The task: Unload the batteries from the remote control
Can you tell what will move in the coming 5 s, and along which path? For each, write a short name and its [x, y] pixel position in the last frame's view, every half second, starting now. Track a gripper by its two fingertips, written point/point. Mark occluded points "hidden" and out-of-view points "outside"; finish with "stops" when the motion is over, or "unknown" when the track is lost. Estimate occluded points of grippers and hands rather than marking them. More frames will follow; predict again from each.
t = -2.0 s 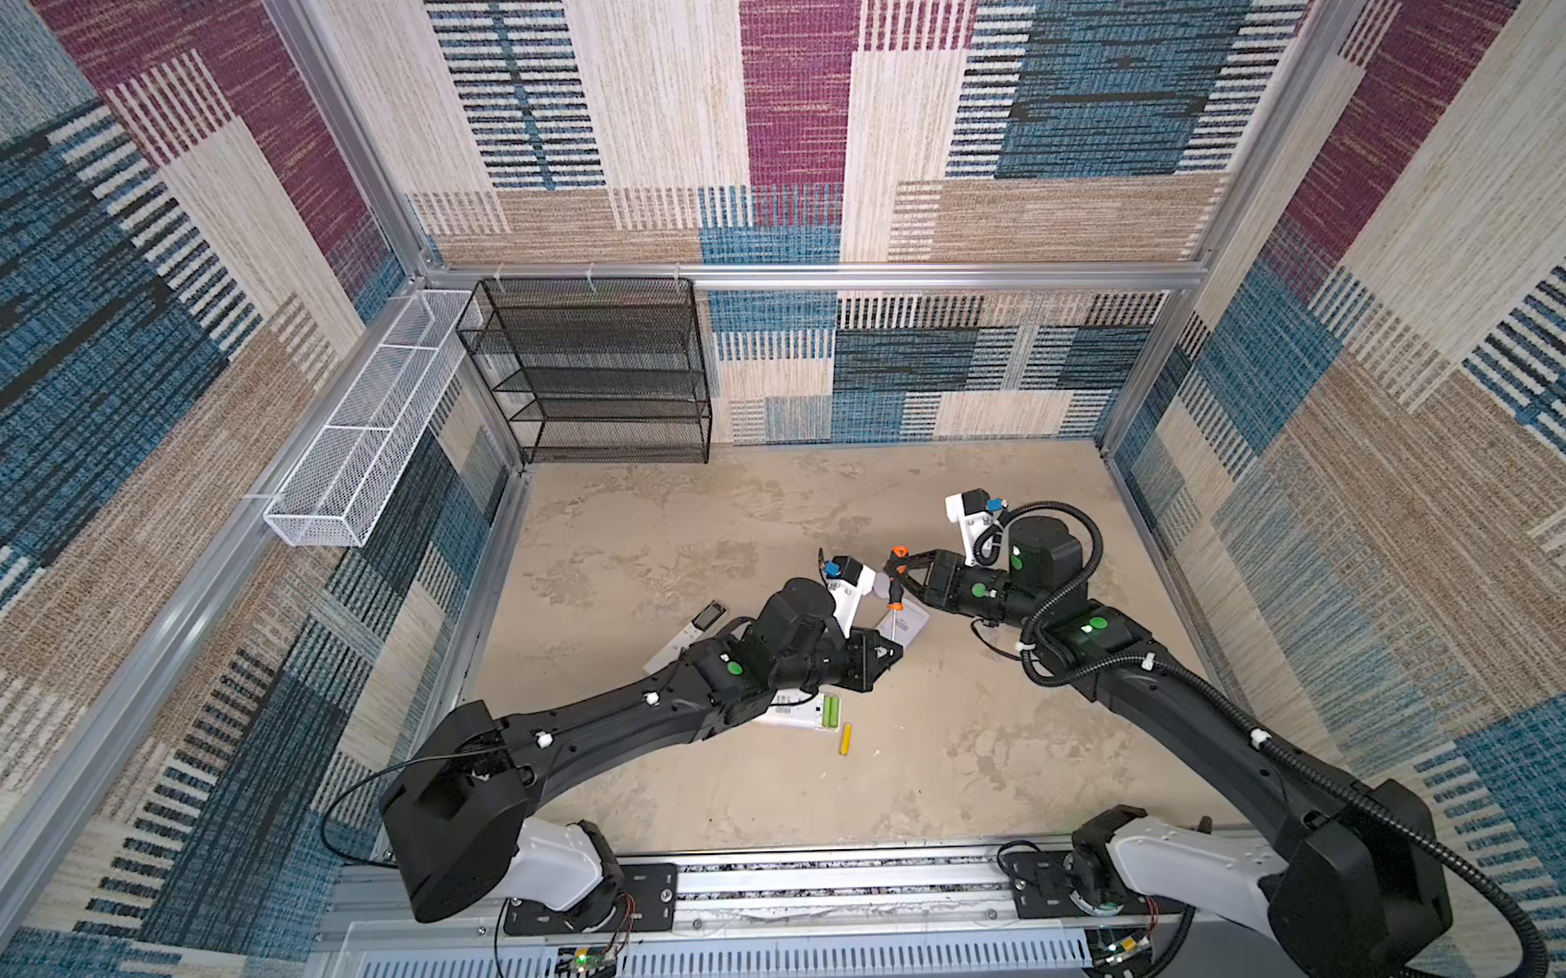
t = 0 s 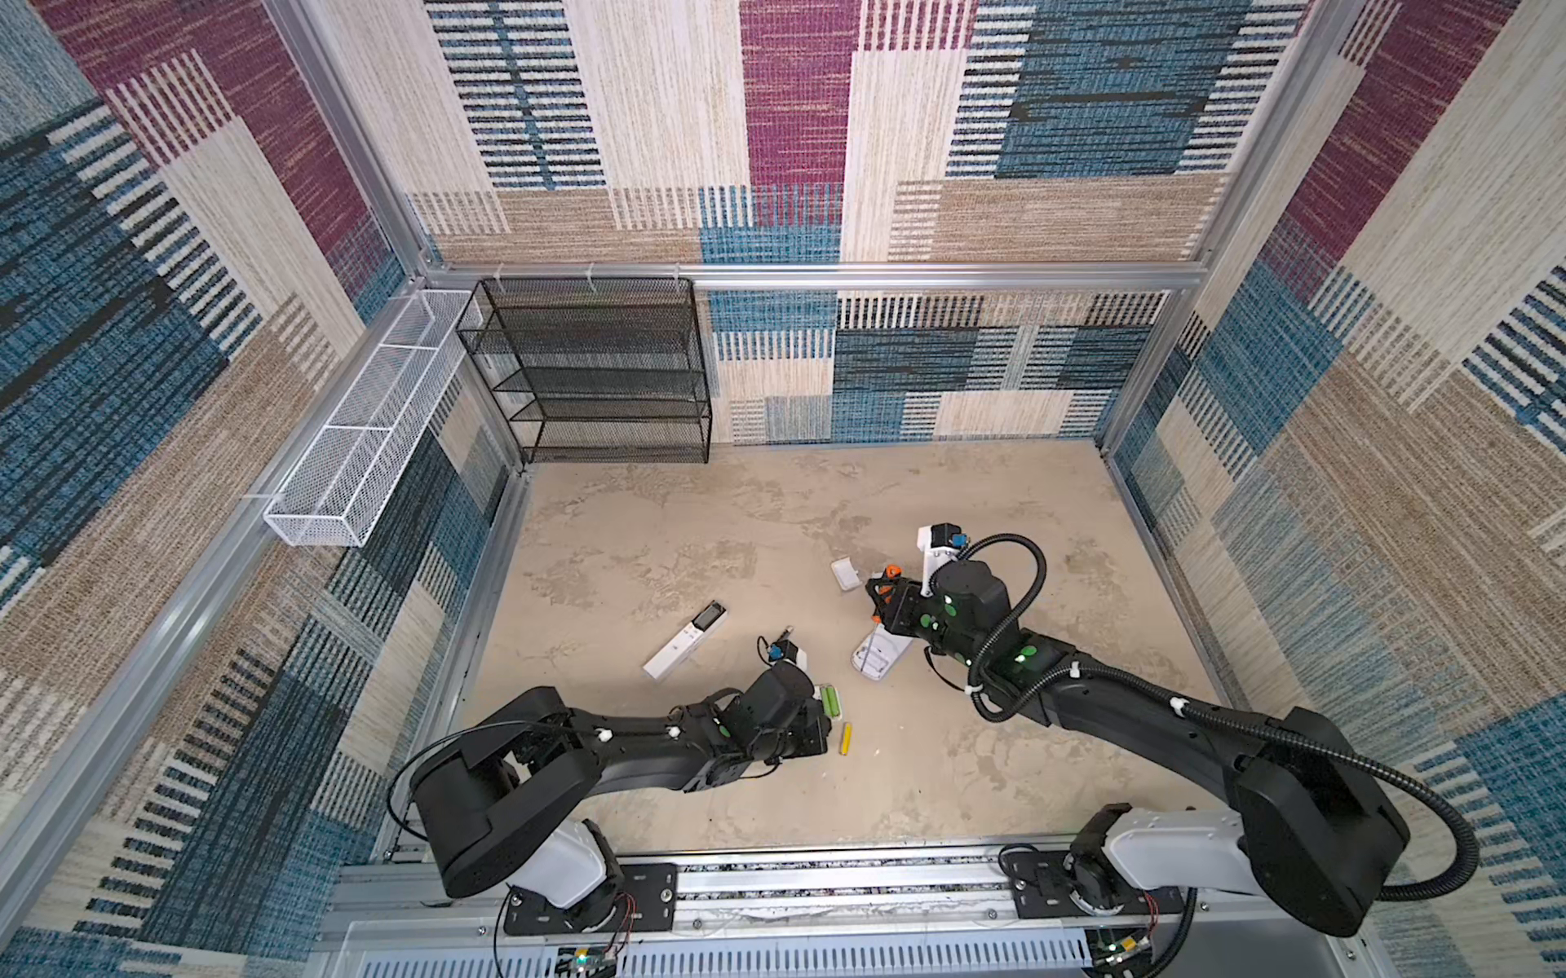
orange-handled screwdriver: [883, 611] [859, 630] [845, 647] stops
robot's left gripper: [825, 724]/[830, 724] [832, 710]/[837, 709] [791, 720]/[810, 714] [763, 729]/[789, 719] [754, 732]/[781, 720] [760, 741]/[785, 730] stops
robot's right gripper: [870, 584]/[882, 586] [845, 610]/[857, 608] [829, 624]/[841, 617] [813, 619]/[825, 611] [812, 627]/[825, 619] [818, 625]/[830, 619] [824, 619]/[836, 615] [823, 618]/[835, 615] [823, 611]/[836, 609] [829, 612]/[842, 610] [826, 625]/[839, 623]

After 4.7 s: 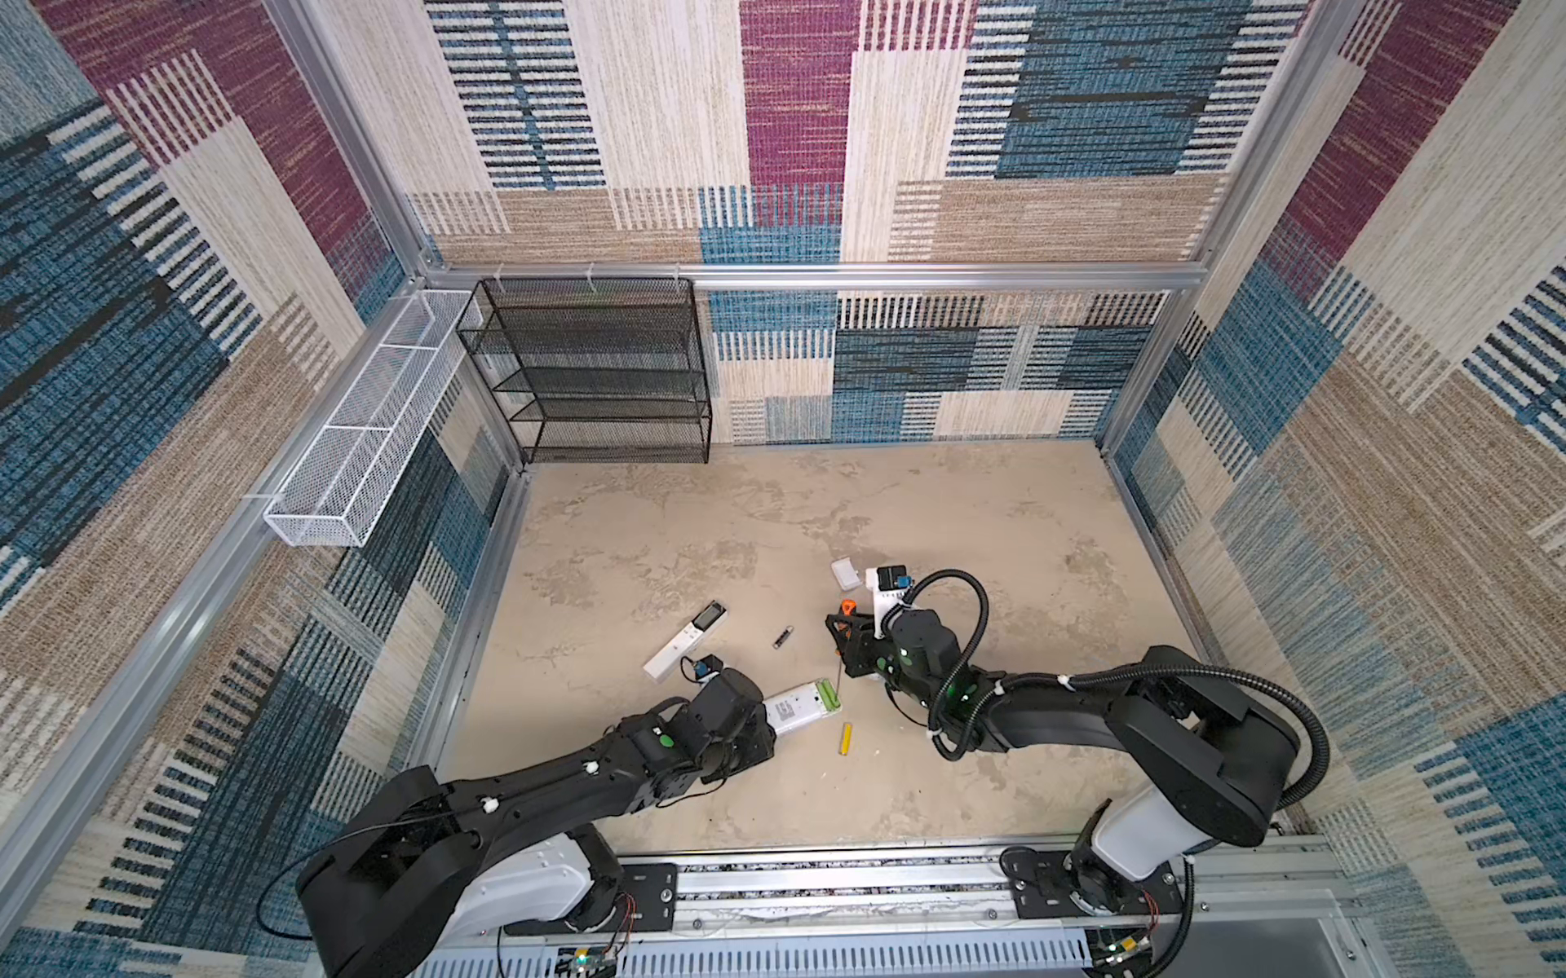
green battery: [825, 697] [827, 697] [829, 690] [825, 684] [819, 674] [814, 666] stops
robot's left gripper: [754, 742]/[774, 734] [757, 741]/[777, 733] [763, 740]/[781, 732] [763, 740]/[780, 733] [763, 740]/[779, 733] [760, 741]/[776, 734] [778, 709]/[795, 703] [785, 714]/[803, 708] [785, 724]/[803, 717] stops
robot's right gripper: [829, 618]/[842, 616] [825, 627]/[838, 626] [839, 617]/[851, 618] [839, 612]/[850, 615] [830, 603]/[842, 606] [827, 591]/[839, 593] [841, 586]/[854, 585] [835, 604]/[848, 602] [828, 611]/[841, 608] [831, 617]/[843, 614] [841, 616]/[853, 617]

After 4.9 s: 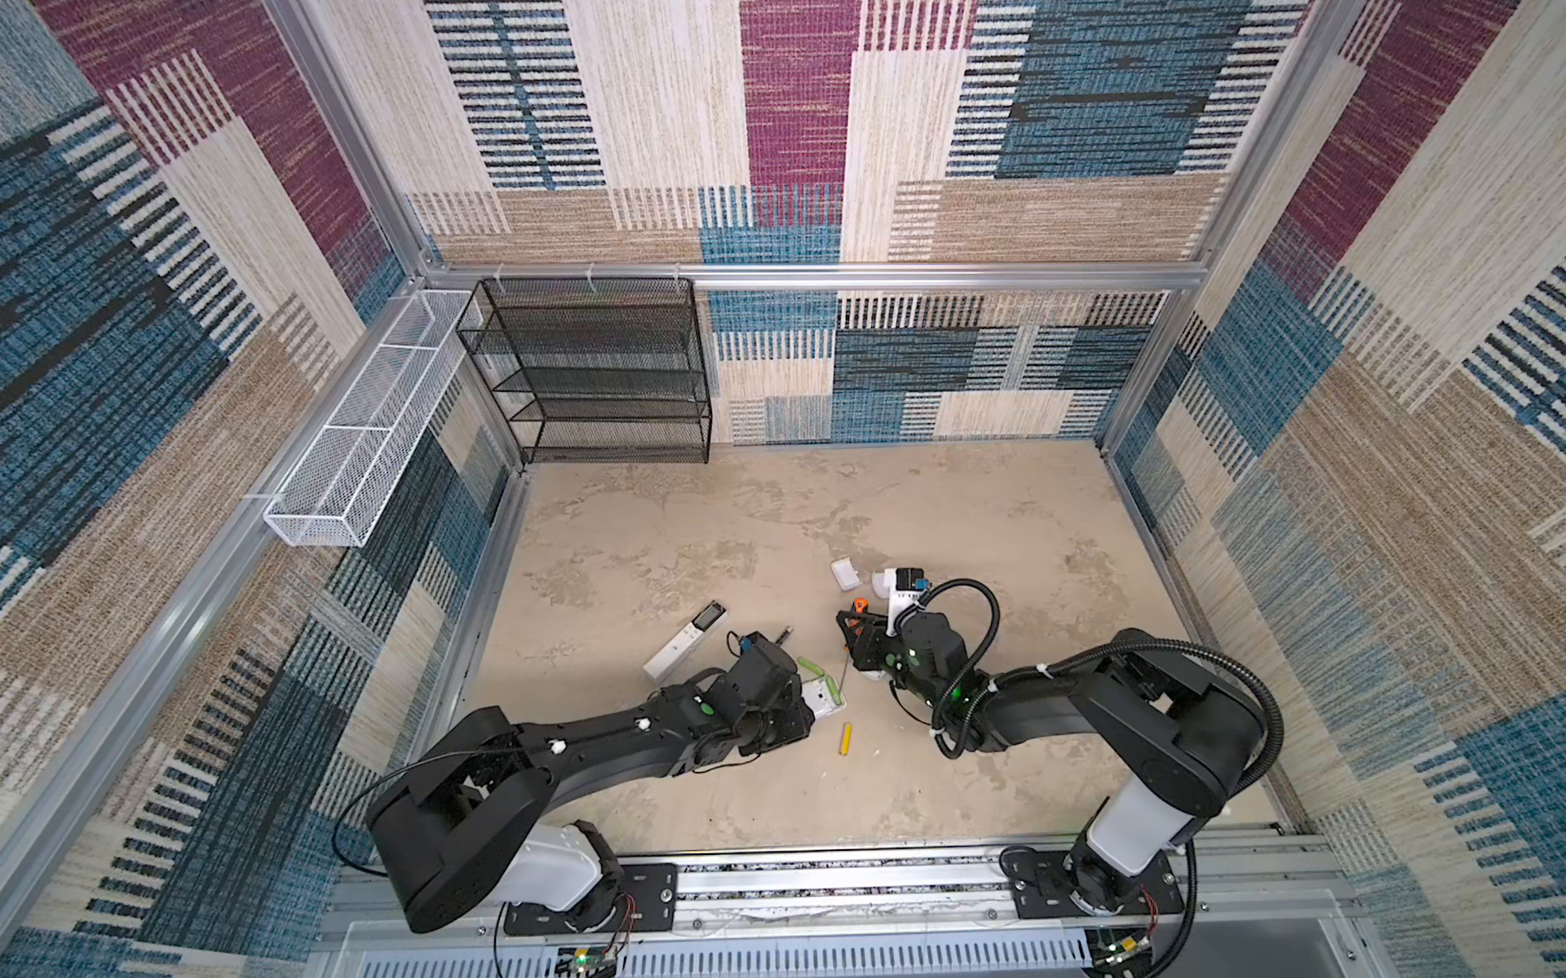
robot's right gripper: [839, 616]/[851, 616] [844, 617]/[856, 618] [845, 611]/[857, 613] [819, 608]/[831, 606] [806, 618]/[820, 612] [800, 619]/[814, 610] [816, 597]/[831, 591] [844, 604]/[858, 603] [842, 616]/[855, 616] [848, 618]/[860, 621] [855, 619]/[865, 623]

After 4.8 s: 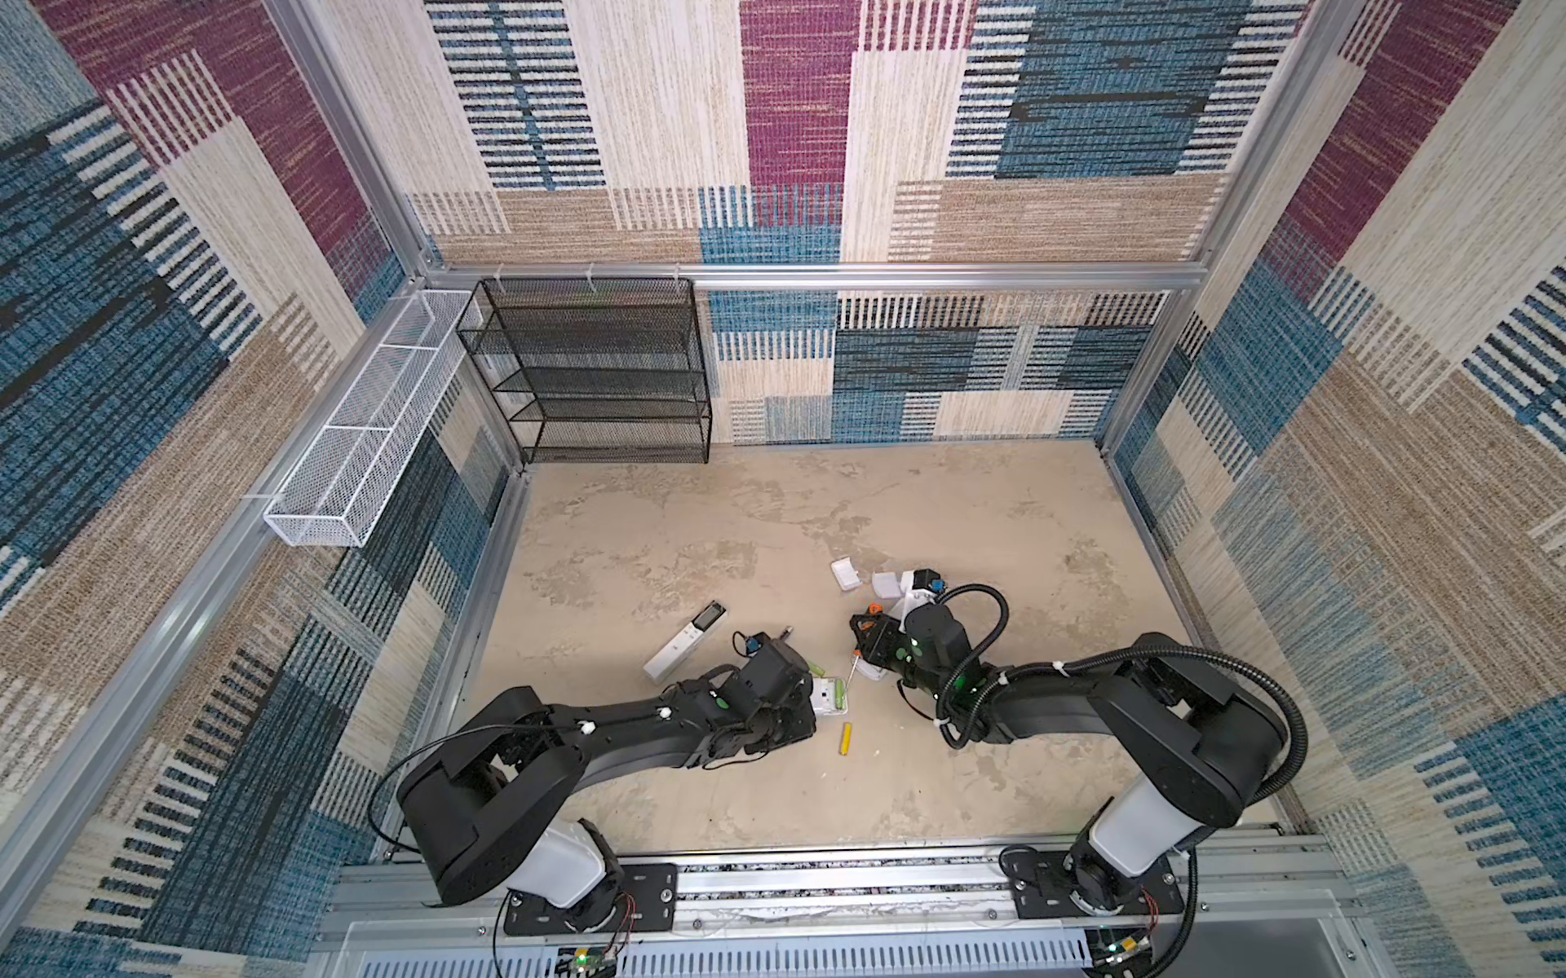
robot's left gripper: [800, 722]/[813, 717] [801, 722]/[814, 717] [800, 723]/[813, 717] [817, 722]/[828, 718] [836, 720]/[844, 717] [836, 715]/[844, 712] [795, 701]/[808, 696] [783, 702]/[797, 696] stops

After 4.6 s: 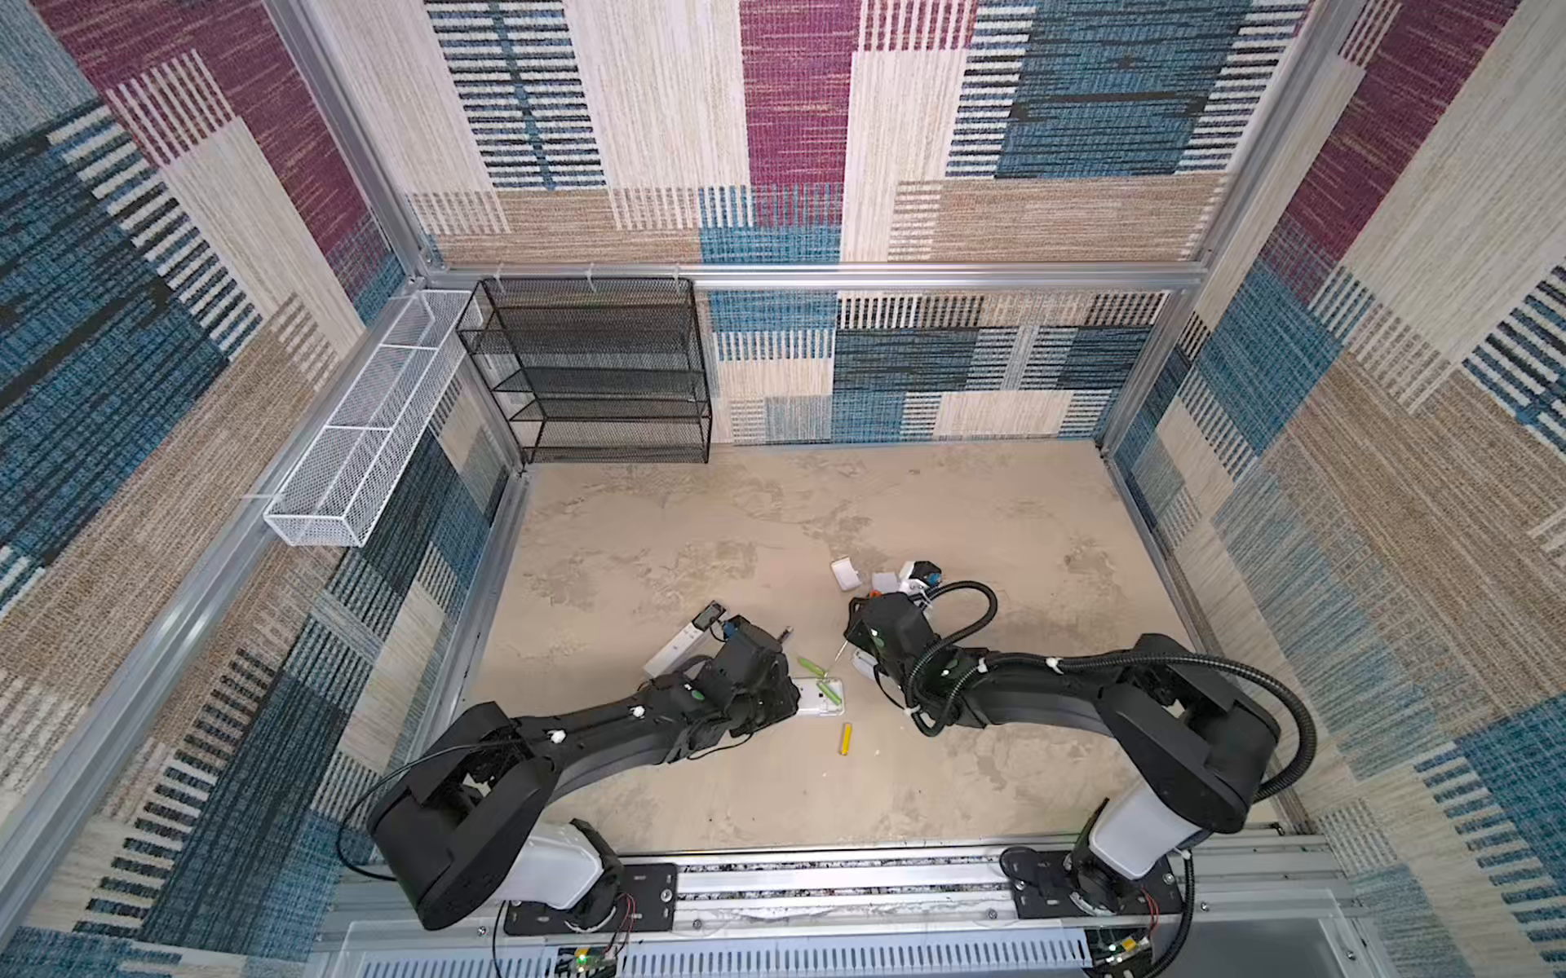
orange-handled screwdriver: [854, 633] [846, 637] [838, 640] [830, 643] [825, 648] [827, 641] [884, 665] [942, 689] [966, 689] [963, 654] [975, 633]
green battery: [830, 694] [830, 694] [831, 693] [832, 692] [842, 694] hidden hidden hidden [946, 718] [909, 692] [889, 677]
robot's left gripper: [783, 702]/[797, 696] [781, 705]/[794, 699] [780, 705]/[793, 700] [779, 706]/[792, 700] [778, 706]/[790, 700] [779, 706]/[790, 700] [770, 717]/[782, 712] [763, 719]/[775, 715] [747, 723]/[759, 719] [736, 703]/[750, 699] [760, 660]/[776, 658]
robot's right gripper: [853, 603]/[865, 611] [860, 603]/[875, 606] [825, 618]/[841, 616] [819, 617]/[835, 615] [815, 621]/[831, 617] [823, 611]/[839, 608] [958, 602]/[975, 607] [992, 693]/[1009, 701] [969, 663]/[985, 671] [955, 619]/[969, 627] [968, 601]/[984, 603]

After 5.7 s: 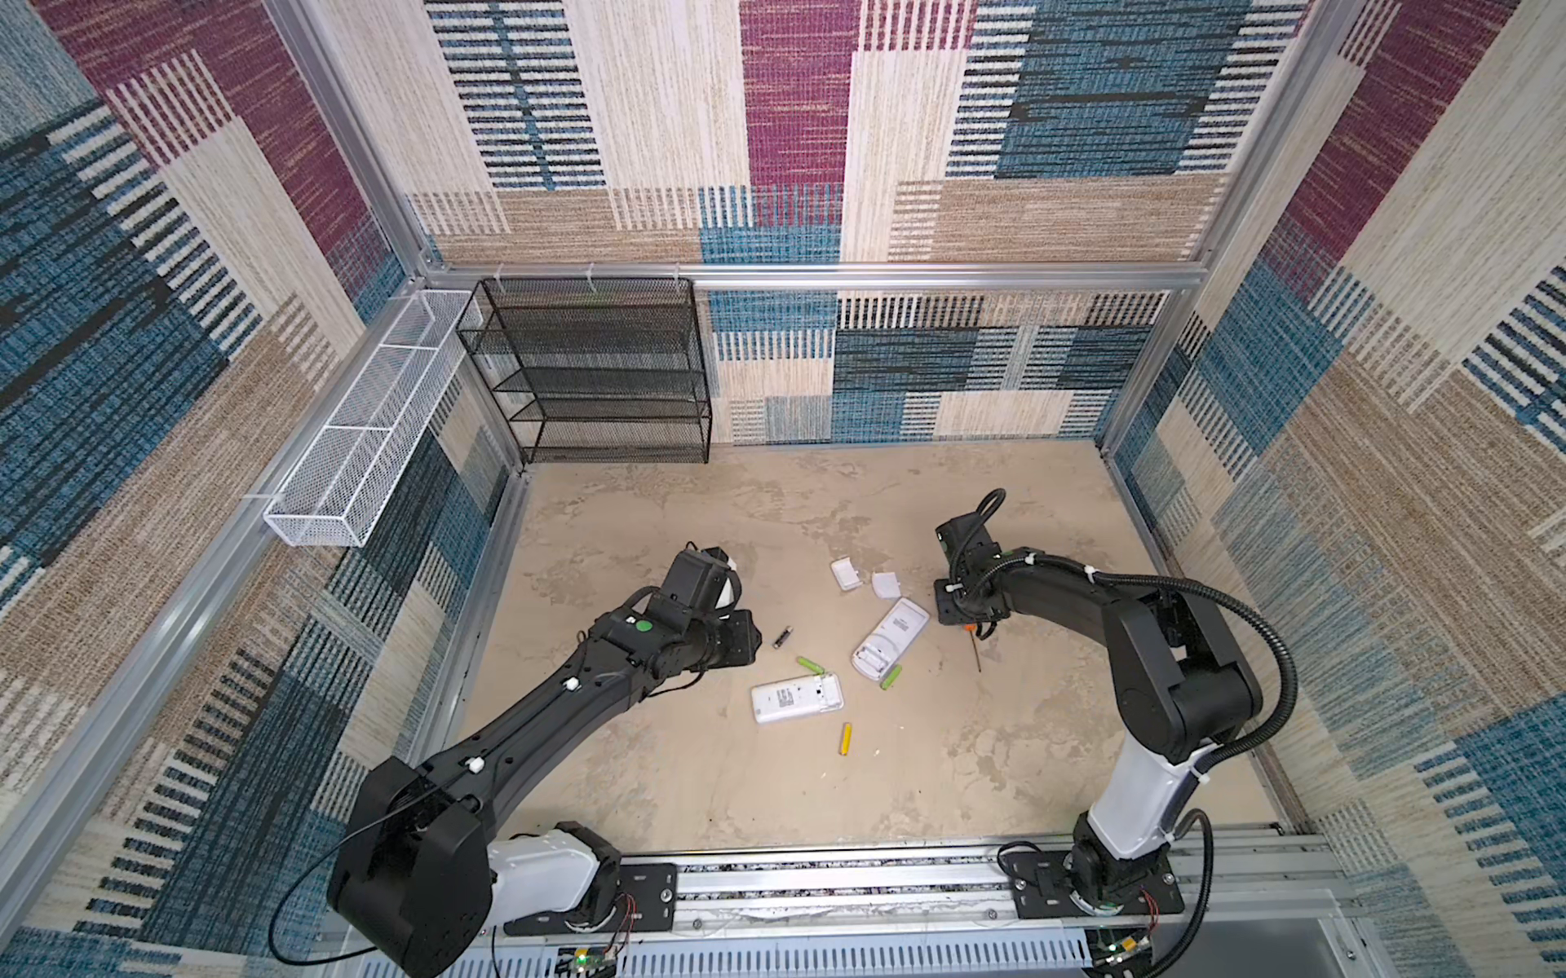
slim white remote control: hidden [685, 638] [685, 641] [688, 644] [709, 642] [759, 612] [787, 592] [799, 578] [800, 567] stops
robot's left gripper: [743, 640]/[761, 638] [677, 619]/[722, 617] [664, 625]/[713, 634] [678, 646]/[709, 651] [700, 641]/[717, 641] [763, 622]/[775, 619] [795, 593]/[805, 587] [799, 590]/[809, 584] [803, 573]/[812, 567] stops
robot's right gripper: [949, 608]/[974, 606] [947, 597]/[975, 595] [942, 568]/[973, 567] [925, 557]/[953, 558] [874, 546]/[889, 548] [801, 539]/[803, 540] [793, 525]/[794, 525] [795, 528]/[796, 529] [797, 530]/[797, 531] [807, 511]/[808, 512] [808, 519]/[808, 520]

